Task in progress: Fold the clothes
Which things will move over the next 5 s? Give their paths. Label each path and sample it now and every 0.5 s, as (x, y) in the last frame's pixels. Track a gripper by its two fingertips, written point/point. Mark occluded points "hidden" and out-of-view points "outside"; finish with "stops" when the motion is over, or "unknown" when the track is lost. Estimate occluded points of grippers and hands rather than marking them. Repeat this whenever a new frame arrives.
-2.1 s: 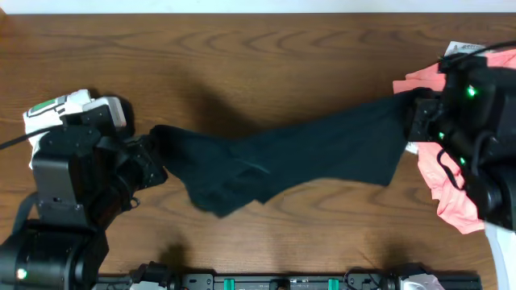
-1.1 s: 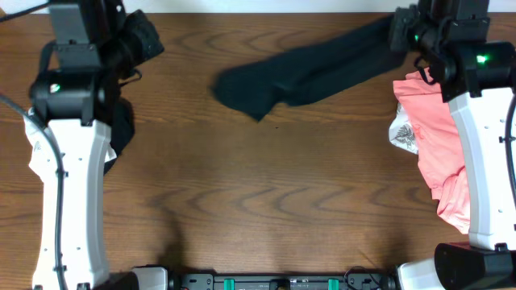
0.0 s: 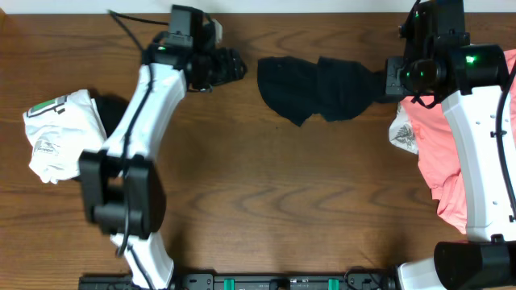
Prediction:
black t-shirt: (319, 89) (319, 89) (319, 89) (320, 89) (314, 99) (292, 106) (289, 116) (300, 129) stops
robot's left gripper: (222, 75)/(245, 69) (246, 89)/(263, 81) (263, 92)/(279, 86) (271, 92)/(272, 92) (252, 85)/(253, 85) (201, 72)/(202, 71) (172, 81)/(181, 76) (175, 108)/(191, 100) (227, 140)/(241, 135) (237, 150)/(251, 145) (241, 149)/(253, 144)

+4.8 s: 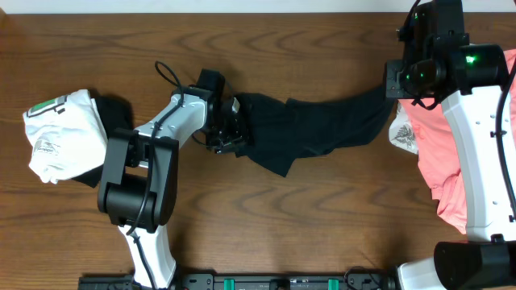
black t-shirt: (300, 129) (300, 129) (300, 129) (300, 129) (300, 129) (302, 129) (302, 128) (298, 127) (277, 129) (281, 132) (284, 110)
robot's left gripper: (239, 149)/(253, 144) (237, 149)/(248, 144) (255, 162)/(267, 157) (244, 164)/(260, 157) (254, 161)/(267, 155) (260, 158)/(262, 157) (256, 147)/(257, 147) (226, 113)/(227, 113) (199, 94)/(200, 94) (190, 91)/(191, 91) (203, 45)/(203, 45)
robot's right gripper: (396, 82)/(396, 82) (396, 82)/(396, 82) (396, 83)/(396, 83) (397, 86)/(397, 86) (397, 86)/(397, 86) (397, 86)/(397, 86) (396, 86)/(396, 86) (396, 86)/(396, 86) (409, 84)/(409, 84) (420, 80)/(420, 80) (380, 46)/(380, 46)

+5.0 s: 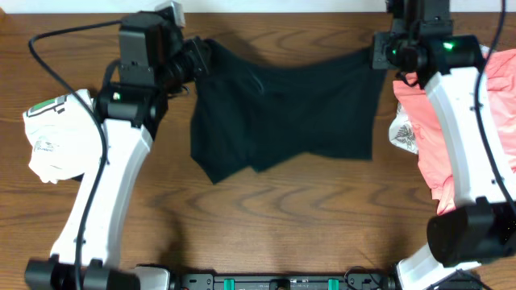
black t-shirt: (284, 110) (256, 64) (289, 132) (289, 150) (287, 151) (284, 151) stops
robot's left gripper: (203, 45)/(203, 45) (183, 49)/(183, 49) (194, 137)/(195, 136) (197, 169)/(198, 169) (190, 156)/(191, 156) (188, 158)/(189, 157) (190, 152)/(191, 151) (183, 154)/(200, 145) (182, 156)/(200, 147) (185, 157)/(197, 151) (198, 155)/(207, 152)
robot's right gripper: (380, 46)/(380, 46) (388, 60)/(388, 60) (392, 129)/(392, 129) (380, 180)/(380, 180) (372, 161)/(372, 161) (371, 157)/(371, 157) (366, 157)/(366, 157) (363, 163)/(366, 163) (371, 147)/(383, 148) (357, 158)/(367, 158) (343, 177)/(353, 177)

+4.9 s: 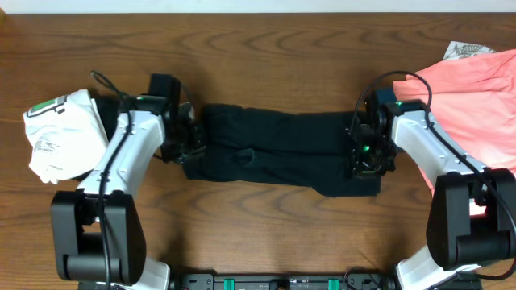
black t-shirt: (282, 150) (282, 150) (283, 150) (290, 148) stops
robot's left gripper: (197, 156)/(205, 153) (196, 158)/(205, 155) (199, 168)/(207, 166) (199, 168)/(207, 165) (201, 167)/(209, 165) (201, 167)/(209, 165) (190, 133)/(211, 129) (184, 97)/(207, 90) (194, 94)/(217, 89) (200, 102)/(221, 96) (202, 107)/(223, 101)
robot's right gripper: (347, 176)/(356, 176) (337, 183)/(346, 183) (338, 183)/(347, 183) (354, 172)/(371, 174) (367, 166)/(385, 171) (370, 161)/(391, 168) (376, 118)/(401, 124) (380, 92)/(407, 95) (357, 103)/(381, 104) (351, 102)/(375, 103) (358, 106)/(370, 107)

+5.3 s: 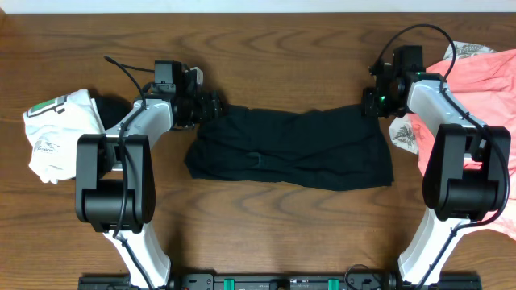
black t-shirt: (293, 147) (293, 147) (293, 147) (292, 150) (290, 153) (288, 155) (289, 156) stops
robot's left gripper: (203, 113)/(224, 107) (214, 112)/(216, 111) (218, 112)/(219, 112) (217, 113)/(217, 113) (201, 127)/(201, 127) (193, 130)/(194, 130) (191, 144)/(194, 143) (189, 145)/(194, 143) (212, 113)/(217, 112) (220, 133)/(224, 132) (209, 154)/(218, 153)
robot's right gripper: (365, 107)/(365, 107) (365, 108)/(365, 108) (366, 114)/(366, 114) (373, 117)/(373, 117) (374, 134)/(374, 134) (393, 141)/(393, 141) (396, 139)/(397, 139) (395, 144)/(401, 146) (360, 123)/(363, 123) (351, 138)/(352, 138) (356, 152)/(358, 153)

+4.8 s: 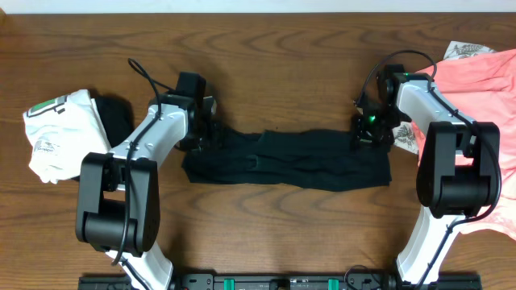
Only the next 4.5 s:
black t-shirt: (290, 159) (290, 161) (288, 161) (284, 150) (284, 150) (284, 150) (284, 150) (286, 148) (287, 146) (288, 144)
robot's left gripper: (211, 147)/(219, 146) (208, 154)/(217, 153) (196, 150)/(206, 147) (197, 136)/(209, 132) (197, 125)/(210, 121) (188, 155)/(198, 152) (192, 165)/(201, 162) (192, 166)/(202, 163) (193, 174)/(202, 171) (193, 151)/(202, 148)
robot's right gripper: (353, 148)/(354, 148) (356, 154)/(366, 156) (363, 153)/(373, 156) (348, 136)/(357, 139) (318, 106)/(326, 105) (245, 116)/(245, 116) (227, 140)/(227, 140) (228, 140)/(228, 140) (233, 127)/(234, 126) (235, 125)/(236, 125)

